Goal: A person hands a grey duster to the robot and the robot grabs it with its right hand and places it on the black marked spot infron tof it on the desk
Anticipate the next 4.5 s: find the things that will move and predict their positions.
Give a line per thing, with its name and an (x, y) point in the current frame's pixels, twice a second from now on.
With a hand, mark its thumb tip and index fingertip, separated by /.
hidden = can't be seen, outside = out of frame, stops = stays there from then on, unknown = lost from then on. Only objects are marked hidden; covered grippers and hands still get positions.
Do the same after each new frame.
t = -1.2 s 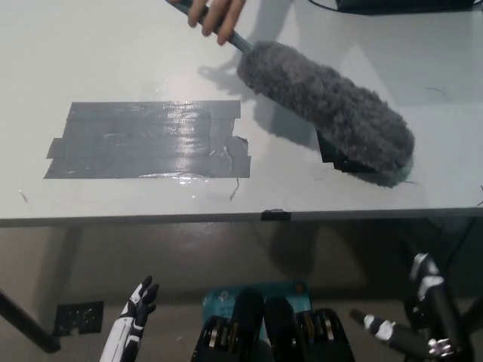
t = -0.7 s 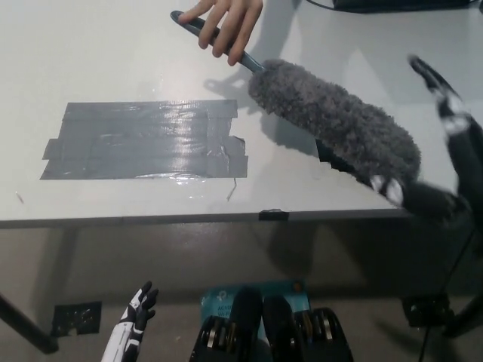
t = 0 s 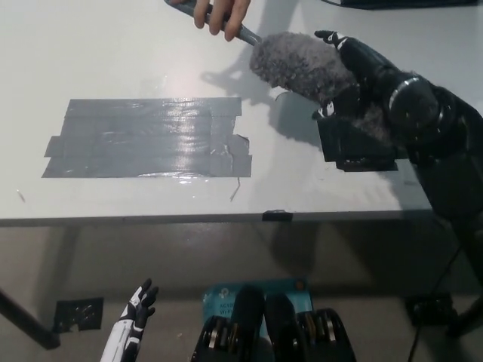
grey fluffy duster: (309, 78) (326, 76) (354, 45) (370, 39) (378, 101) (380, 134) (380, 139) stops
left robot hand: (144, 306)/(149, 280) (144, 306)/(149, 279) (145, 303)/(149, 276) (147, 296)/(150, 267) (149, 292)/(151, 263) (151, 288)/(152, 259) (153, 282)/(153, 253) (154, 278)/(155, 249) (155, 281)/(156, 251) (155, 285)/(156, 256)
right robot hand: (314, 116)/(315, 34) (335, 116)/(338, 54) (365, 83)/(371, 32) (398, 77)/(396, 21) (402, 125)/(382, 70) (399, 92)/(391, 54) (408, 13)/(426, 0) (397, 118)/(409, 69) (334, 305)/(348, 204) (323, 326)/(345, 250)
human hand: (189, 0)/(173, 1) (200, 0)/(185, 6) outside outside outside outside outside outside outside outside

